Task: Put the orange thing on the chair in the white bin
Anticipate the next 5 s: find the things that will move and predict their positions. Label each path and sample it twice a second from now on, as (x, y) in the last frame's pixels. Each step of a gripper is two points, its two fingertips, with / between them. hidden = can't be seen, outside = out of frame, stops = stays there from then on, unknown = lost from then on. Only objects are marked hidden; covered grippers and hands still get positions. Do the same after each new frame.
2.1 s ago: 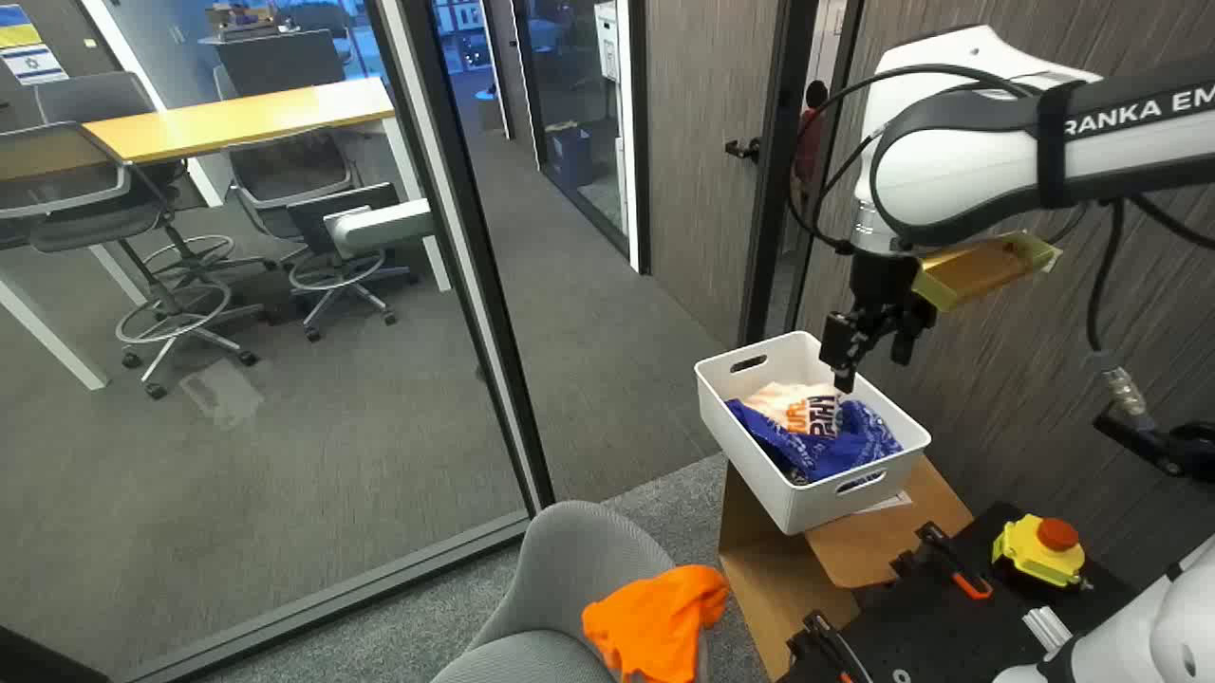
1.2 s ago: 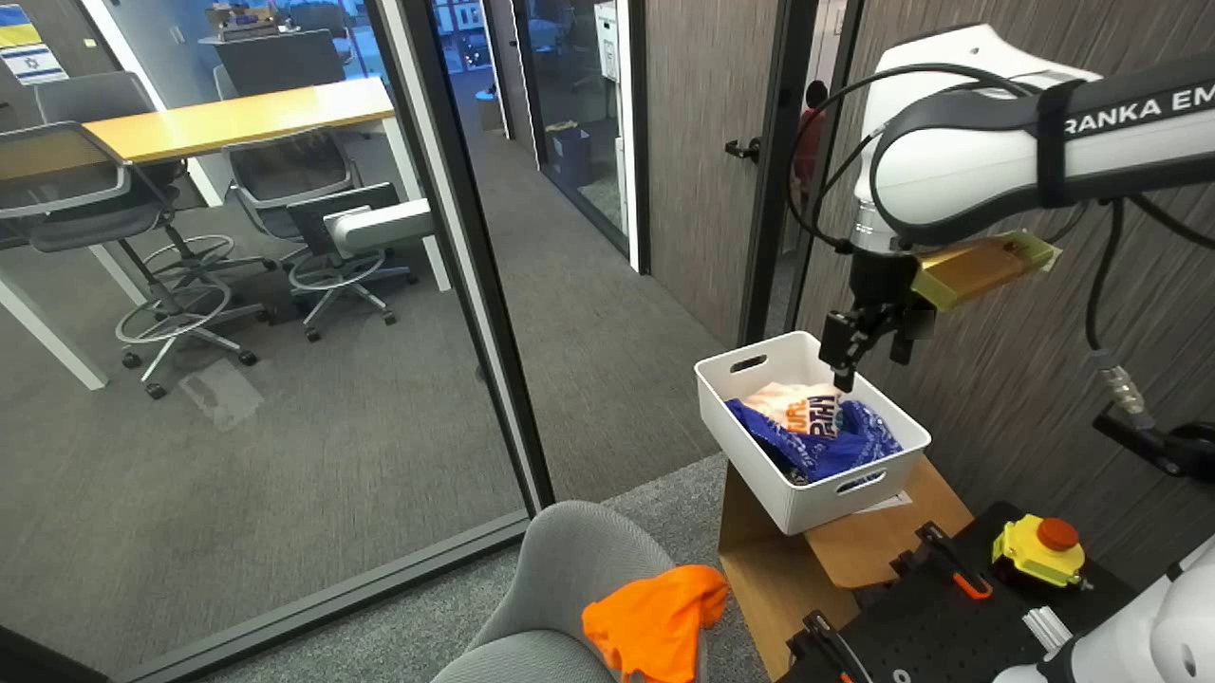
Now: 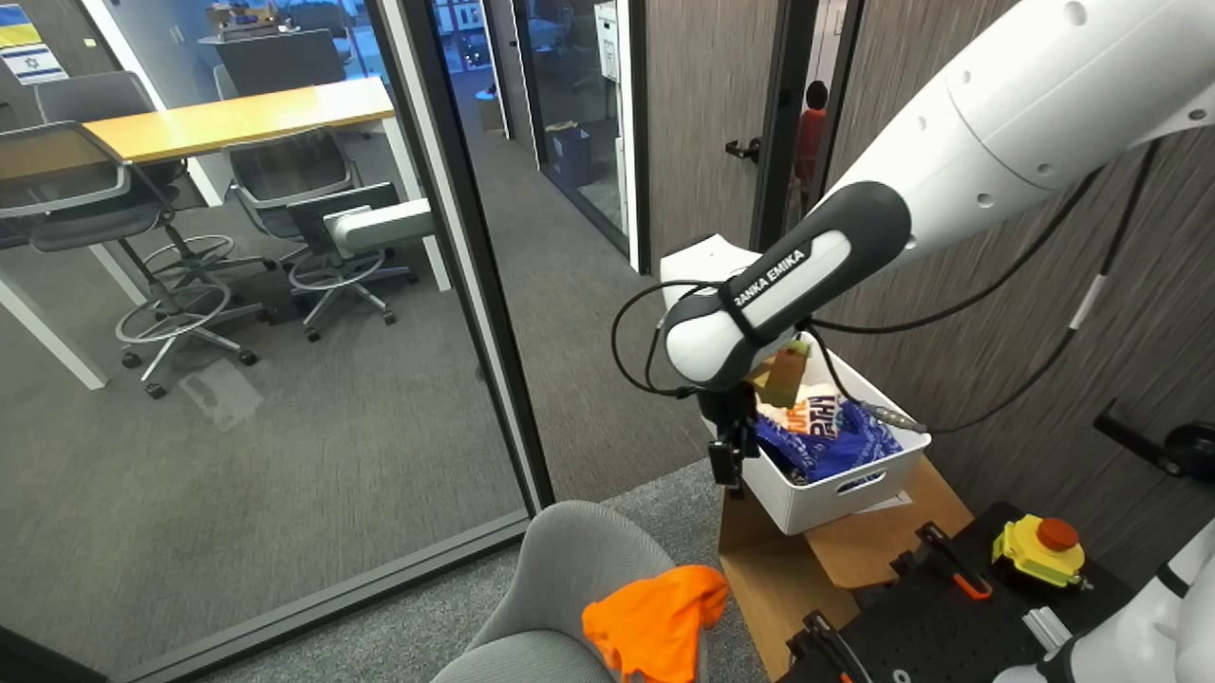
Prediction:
gripper: (752, 458)/(739, 496) (688, 507)/(689, 552) (658, 568)/(673, 617) (652, 604)/(677, 652) (650, 607)/(682, 653) (645, 604)/(680, 648) (649, 592)/(684, 634) (651, 587)/(686, 630) (652, 587)/(686, 630) (658, 596)/(681, 626) (666, 609)/(671, 615)

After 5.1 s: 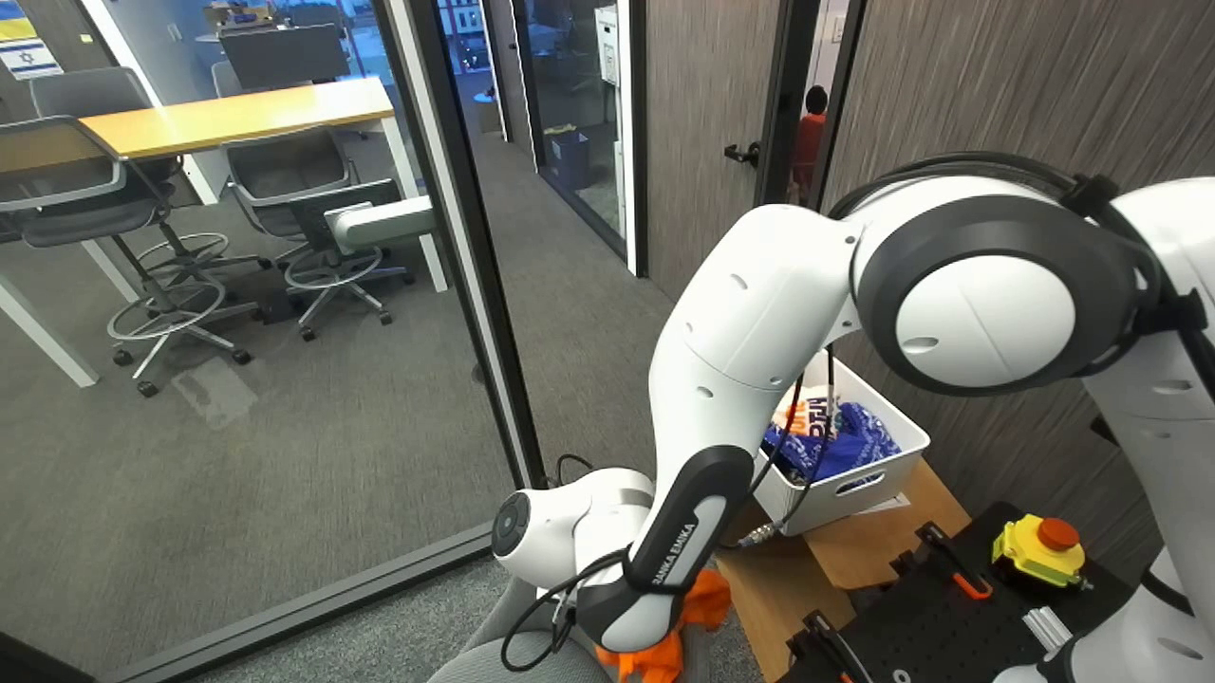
orange cloth: (664, 624) (664, 624) (664, 615) (677, 536) (721, 439) (769, 381) (797, 353) (794, 355) (788, 365) (783, 377) (783, 385)
gripper: (666, 610)/(670, 614) (667, 608)/(671, 613) (670, 587)/(673, 592) (697, 498)/(699, 503) (732, 414)/(734, 419) (774, 355)/(774, 360) (809, 329)/(807, 333) (810, 333)/(807, 337) (802, 346)/(798, 348) (800, 363)/(797, 365) (799, 369)/(796, 371)

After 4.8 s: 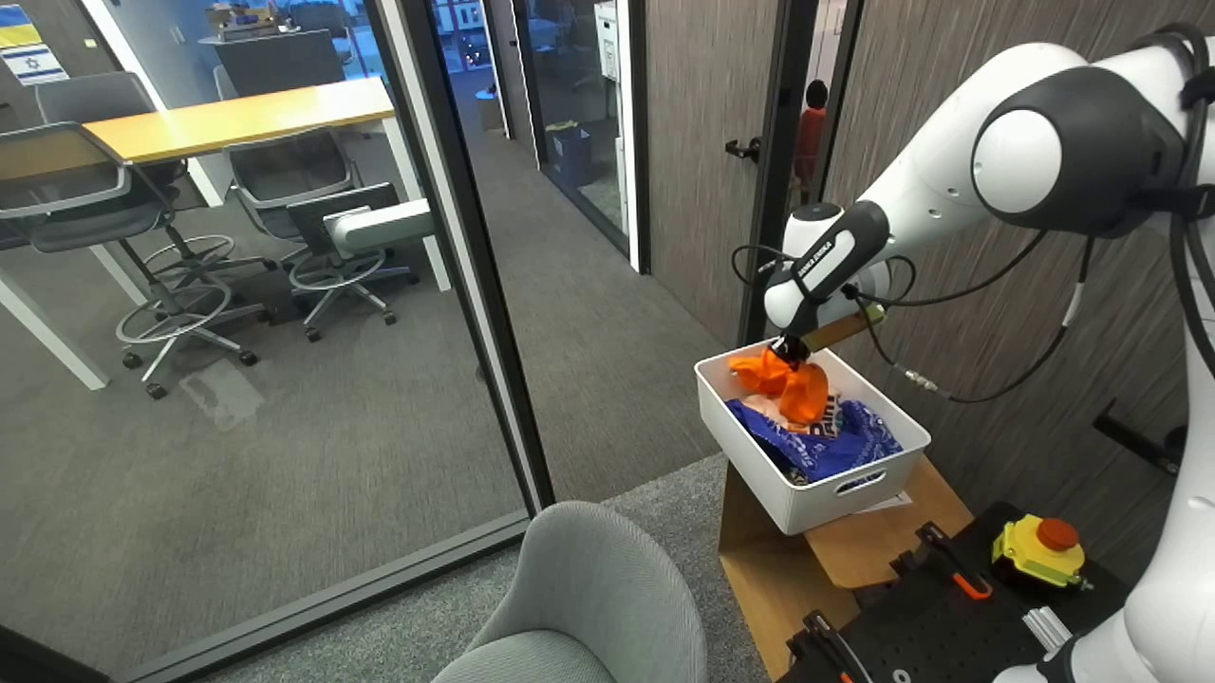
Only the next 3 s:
gripper: (800, 368)/(796, 370) (801, 368)/(793, 372) (811, 361)/(782, 374) (804, 365)/(766, 380) (806, 374)/(761, 391) (827, 403)/(776, 425) (872, 417)/(822, 446)

